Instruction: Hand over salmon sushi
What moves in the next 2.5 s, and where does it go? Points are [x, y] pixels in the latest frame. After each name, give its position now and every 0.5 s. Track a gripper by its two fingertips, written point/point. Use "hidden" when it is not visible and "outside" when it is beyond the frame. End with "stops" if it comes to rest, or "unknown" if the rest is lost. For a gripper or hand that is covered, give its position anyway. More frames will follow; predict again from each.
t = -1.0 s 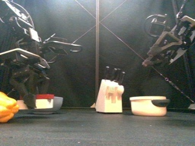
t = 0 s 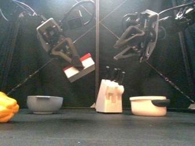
red and white salmon sushi: [79, 67] [83, 65] [87, 63] [90, 60] [91, 58] [91, 57]
left gripper: [81, 70]/[83, 72] [86, 67]/[84, 69] [90, 63]/[85, 66] [94, 60]/[86, 64] [95, 58]/[87, 62] [96, 56]/[88, 60]
right gripper: [115, 47]/[114, 59] [107, 46]/[108, 57] [100, 46]/[101, 55] [95, 46]/[96, 54] [97, 48]/[97, 56] [98, 49]/[97, 57]

